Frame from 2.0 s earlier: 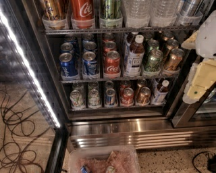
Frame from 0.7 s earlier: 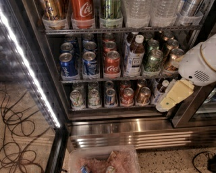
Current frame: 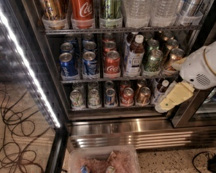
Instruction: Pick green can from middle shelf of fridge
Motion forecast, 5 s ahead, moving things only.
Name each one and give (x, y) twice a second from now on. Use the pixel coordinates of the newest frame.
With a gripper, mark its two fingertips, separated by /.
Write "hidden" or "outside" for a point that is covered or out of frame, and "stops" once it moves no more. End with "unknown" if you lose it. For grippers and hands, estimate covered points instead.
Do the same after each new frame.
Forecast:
robot gripper: (158, 109)/(172, 65) (147, 108)/(167, 75) (140, 101)/(164, 73) (140, 100)/(165, 71) (138, 95)/(166, 69) (139, 89)/(170, 65) (140, 83)/(175, 61) (137, 83)/(168, 63) (137, 80)/(164, 64) (138, 75)/(160, 62) (141, 74)/(164, 62)

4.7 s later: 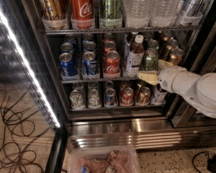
robot gripper: (138, 74)/(159, 62) (143, 74)/(166, 63) (150, 78)/(174, 67) (146, 78)/(170, 67) (143, 77)/(167, 65) (142, 73)/(165, 62) (141, 70)/(165, 59) (142, 67)/(165, 58) (144, 65)/(167, 57) (144, 62)/(166, 55) (142, 60)/(163, 54)

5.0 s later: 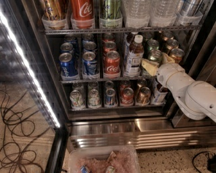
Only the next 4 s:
green can: (153, 60) (153, 60) (153, 60) (153, 60) (153, 60) (155, 61) (159, 58) (161, 53) (157, 49)
green can: (151, 50) (151, 50) (151, 50) (151, 50) (151, 50) (151, 50) (151, 53) (151, 57) (153, 60)
robot gripper: (142, 60)/(163, 54) (142, 63)/(163, 58) (142, 64)/(163, 59) (143, 62)/(162, 59) (144, 62)/(162, 58) (146, 62)/(165, 58) (149, 59)/(170, 55) (151, 54)/(173, 50) (146, 51)/(169, 46)

